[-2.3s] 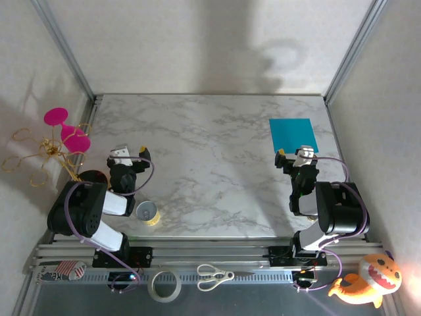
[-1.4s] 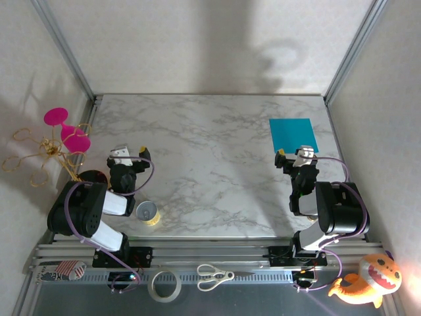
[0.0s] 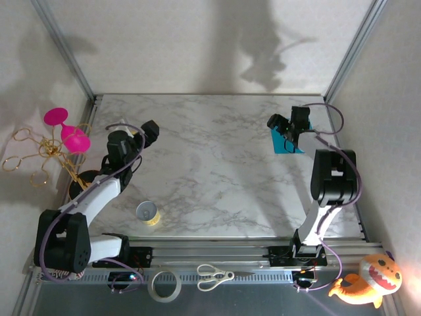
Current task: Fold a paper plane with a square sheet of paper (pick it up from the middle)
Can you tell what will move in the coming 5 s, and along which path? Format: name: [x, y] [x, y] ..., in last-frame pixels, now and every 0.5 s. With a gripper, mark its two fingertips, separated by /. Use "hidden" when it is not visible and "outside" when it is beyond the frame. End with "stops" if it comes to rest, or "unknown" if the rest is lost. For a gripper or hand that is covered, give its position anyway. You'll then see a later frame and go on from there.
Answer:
teal sheet of paper: [293, 136] [292, 136] [286, 139] [254, 154] [226, 168] [224, 169] [213, 175] stops
robot's left gripper: [136, 133]/[153, 123] [149, 137]/[166, 127] [151, 139]/[167, 128] [150, 140]/[166, 130] [155, 144]/[172, 133] [165, 153]/[181, 142] [176, 154]/[192, 144] [194, 163]/[215, 161] [202, 171]/[224, 173] stops
robot's right gripper: [273, 122]/[290, 133] [275, 127]/[292, 138] [269, 131]/[286, 142] [216, 154]/[231, 168] [218, 142]/[234, 151] [227, 158]/[242, 161] [217, 162]/[230, 172] [248, 138]/[265, 151] [256, 140]/[273, 152] stops

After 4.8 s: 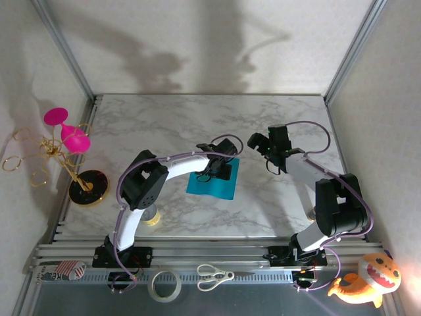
teal sheet of paper: [213, 175] [214, 171] [214, 168] [215, 164] [211, 169] [210, 169] [209, 169] stops
robot's left gripper: [204, 171]/[224, 175] [207, 171]/[220, 173] [212, 153]/[218, 152] [211, 160]/[216, 158] [205, 165]/[209, 164] [199, 165]/[209, 163] [195, 167]/[209, 165] [196, 169]/[205, 168] stops
robot's right gripper: [254, 142]/[271, 153] [254, 142]/[271, 153] [249, 140]/[265, 150] [235, 149]/[239, 151] [217, 164]/[217, 165] [215, 169]/[216, 169] [215, 168]/[215, 168] [216, 156]/[221, 159] [228, 155]/[233, 158] [228, 155]/[233, 159] [220, 161]/[223, 163]

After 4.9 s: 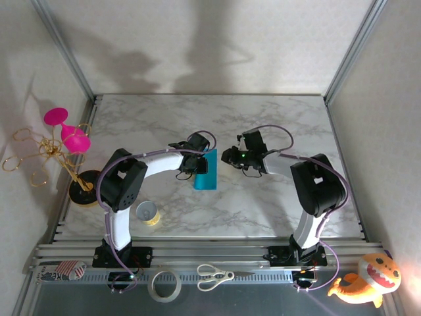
robot's left gripper: [195, 169]/[203, 169] [195, 169]/[203, 169] [195, 169]/[203, 169] [195, 168]/[203, 168] [202, 151]/[206, 150] [207, 166]/[209, 166] [198, 170]/[199, 169] [192, 164]/[193, 163] [198, 176]/[199, 175] [192, 170]/[193, 170] [201, 180]/[202, 179]
robot's right gripper: [222, 159]/[225, 161] [214, 166]/[216, 167] [212, 168]/[212, 169] stops

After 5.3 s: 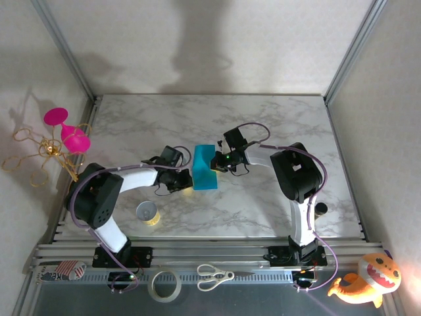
robot's left gripper: [190, 185]/[191, 185] [200, 179]/[201, 179] [192, 191]/[193, 191] [200, 158]/[201, 158] [198, 161]/[199, 161] [187, 151]/[188, 151] [197, 150]/[198, 150] [179, 139]/[180, 139] [200, 154]/[201, 154] [196, 159]/[198, 158] [187, 149]/[188, 148]

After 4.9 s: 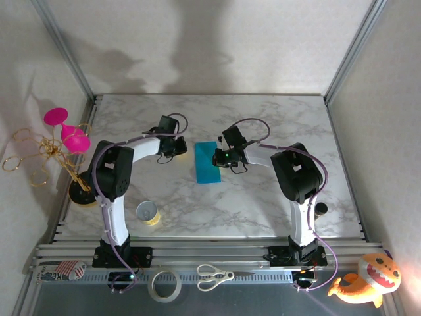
robot's left gripper: [183, 150]/[185, 150] [200, 148]/[201, 147] [187, 142]/[188, 142] [198, 146]/[199, 146] [198, 150]/[199, 149] [198, 150]/[198, 149] [198, 149]/[198, 149] [197, 148]/[197, 148] [198, 146]/[200, 146] [192, 138]/[200, 134] [203, 157]/[209, 154]
robot's right gripper: [217, 166]/[217, 166] [217, 166]/[217, 166] [217, 164]/[217, 164] [218, 163]/[218, 163] [214, 160]/[217, 160] [200, 165]/[200, 165] [200, 171]/[200, 171] [205, 185]/[205, 185] [208, 172]/[211, 172] [217, 166]/[221, 166] [216, 169]/[222, 172]

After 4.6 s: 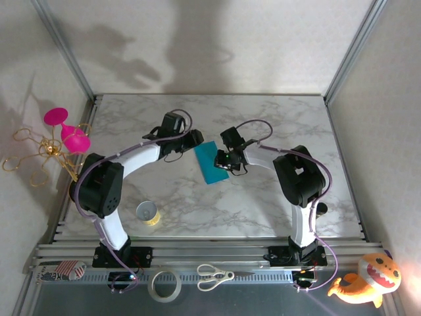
teal sheet of paper: [210, 162] [211, 165] [212, 169] stops
robot's left gripper: [193, 143]/[202, 139] [203, 158]/[208, 156] stops
robot's right gripper: [217, 166]/[221, 167] [217, 163]/[223, 167] [222, 175]/[230, 179] [221, 179]/[226, 182] [221, 181]/[224, 182] [225, 184]/[225, 184] [223, 183]/[224, 183] [211, 175]/[212, 175] [209, 173]/[209, 173] stops

